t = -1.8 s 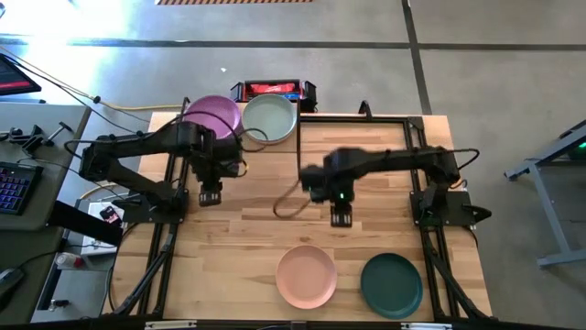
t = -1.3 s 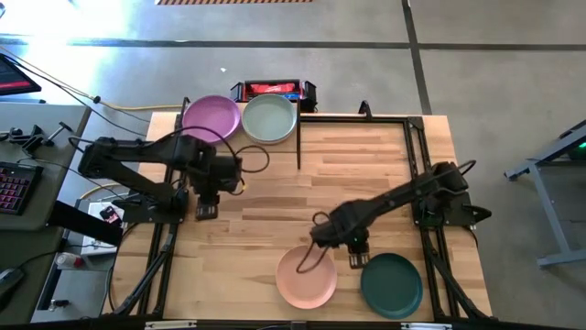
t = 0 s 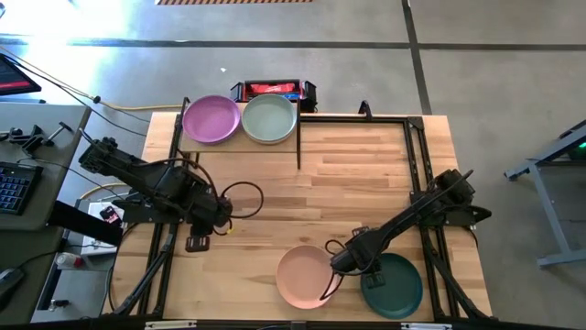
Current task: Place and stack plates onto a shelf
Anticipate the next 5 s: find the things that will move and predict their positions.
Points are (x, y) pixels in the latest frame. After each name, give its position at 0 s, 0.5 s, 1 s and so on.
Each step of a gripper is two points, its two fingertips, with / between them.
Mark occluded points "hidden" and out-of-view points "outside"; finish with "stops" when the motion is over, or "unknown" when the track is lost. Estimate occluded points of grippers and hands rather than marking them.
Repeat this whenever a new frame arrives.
dark teal plate: (391, 286) (379, 296) (373, 287) (363, 259) (347, 224) (333, 193) (322, 163) (314, 141) (312, 131) (310, 129) (308, 128)
robot's left gripper: (211, 226)/(211, 232) (218, 220)/(218, 226) (221, 214)/(221, 220) (225, 206)/(225, 212) (233, 186)/(234, 192) (233, 173)/(235, 180) (259, 147)/(262, 154) (276, 129)/(280, 137) (275, 119)/(279, 126) (280, 120)/(283, 127) (283, 121)/(285, 125)
robot's right gripper: (370, 266)/(368, 260) (371, 266)/(371, 265) (373, 263)/(373, 263) (380, 238)/(380, 238) (371, 205)/(371, 205) (356, 184)/(356, 184) (349, 157)/(349, 157) (342, 134)/(342, 134) (340, 126)/(340, 126) (339, 121)/(339, 121) (337, 120)/(337, 120)

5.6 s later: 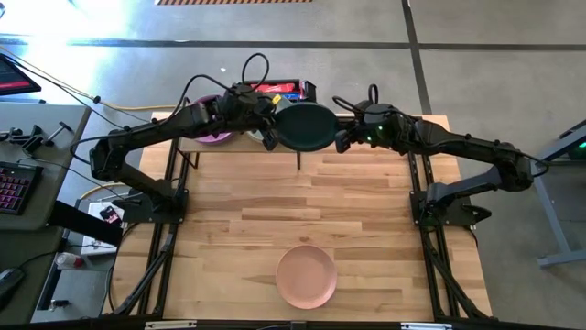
dark teal plate: (306, 126) (273, 117) (240, 107) (216, 101) (210, 105) (208, 106) (211, 111) (211, 110) (210, 115) stops
robot's left gripper: (282, 119)/(283, 120) (252, 105)/(253, 106) (211, 98)/(212, 98) (192, 107)/(193, 107) (186, 114)/(188, 113) (185, 115)/(186, 115) (189, 121)/(190, 120) (192, 122)/(195, 121) (189, 128)/(194, 125) (191, 128)/(197, 126) (194, 129)/(201, 124)
robot's right gripper: (335, 123)/(337, 121) (330, 105)/(337, 101) (335, 95)/(341, 91) (335, 95)/(342, 90) (335, 95)/(342, 90) (335, 95)/(342, 91) (336, 99)/(343, 94) (336, 99)/(343, 94) (337, 101)/(343, 96) stops

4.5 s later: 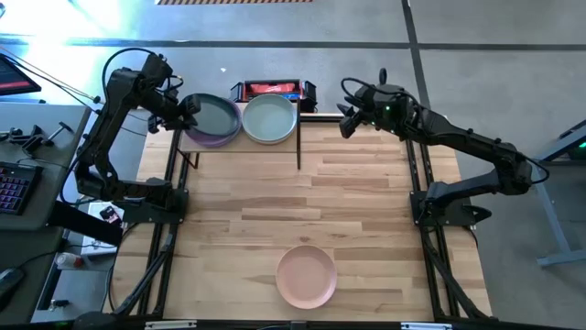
robot's left gripper: (191, 128)/(197, 126) (194, 129)/(201, 124) (192, 135)/(199, 131) (197, 138)/(203, 136) (208, 149)/(214, 152) (213, 166)/(217, 171) (213, 176)/(217, 182) (214, 181)/(217, 188) (227, 192)/(230, 199) (243, 209)/(246, 216) (268, 230)/(273, 237)
robot's right gripper: (338, 104)/(344, 98) (338, 105)/(344, 99) (338, 106)/(344, 100) (333, 112)/(338, 106) (329, 132)/(334, 128) (313, 177)/(318, 173) (309, 217)/(314, 212) (315, 242)/(319, 236) (323, 248)/(328, 242) (337, 250)/(341, 243) (353, 243)/(356, 235)

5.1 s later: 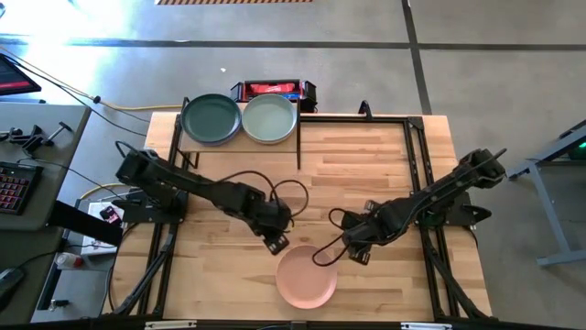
pink plate: (306, 277) (306, 277) (306, 277) (306, 277) (307, 278) (307, 280) (294, 245) (272, 186) (251, 136) (231, 124) (211, 112)
robot's left gripper: (272, 233)/(277, 240) (280, 241)/(286, 248) (286, 249)/(290, 256) (288, 251)/(292, 258) (290, 255)/(293, 260) (291, 255)/(291, 255) (277, 223)/(278, 223) (252, 181)/(252, 181) (221, 130)/(221, 130) (193, 115)/(194, 115) (182, 120)/(182, 120)
robot's right gripper: (354, 240)/(357, 232) (358, 233)/(361, 224) (358, 232)/(361, 224) (358, 232)/(361, 224) (359, 231)/(362, 223) (358, 231)/(361, 223) (359, 229)/(362, 221) (363, 225)/(365, 216) (354, 223)/(356, 215) (347, 218)/(351, 210) (345, 218)/(349, 210)

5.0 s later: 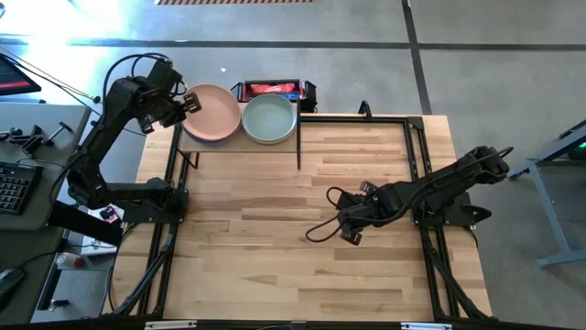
robot's left gripper: (182, 120)/(182, 120) (184, 120)/(184, 120) (188, 126)/(192, 125) (182, 132)/(187, 132) (180, 132)/(185, 131) (200, 137)/(204, 138) (218, 147)/(221, 150) (225, 161)/(227, 164) (230, 171)/(231, 174) (233, 175)/(234, 179) (234, 178)/(235, 182)
robot's right gripper: (345, 218)/(349, 210) (345, 218)/(349, 210) (345, 218)/(349, 210) (345, 218)/(349, 210) (345, 218)/(349, 210) (337, 214)/(340, 205) (335, 166)/(339, 158) (357, 152)/(363, 147) (366, 163)/(370, 159) (364, 172)/(368, 167) (362, 184)/(364, 177)

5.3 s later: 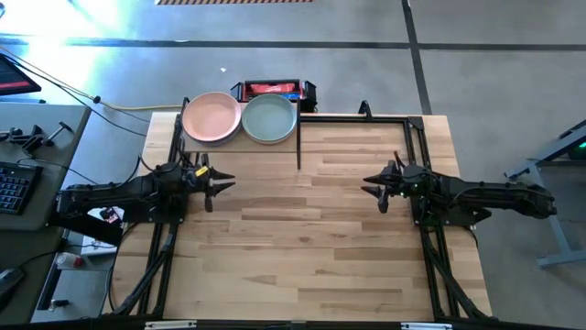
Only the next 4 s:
robot's left gripper: (235, 178)/(236, 183) (235, 178)/(236, 183) (233, 176)/(233, 182) (232, 189)/(231, 194) stops

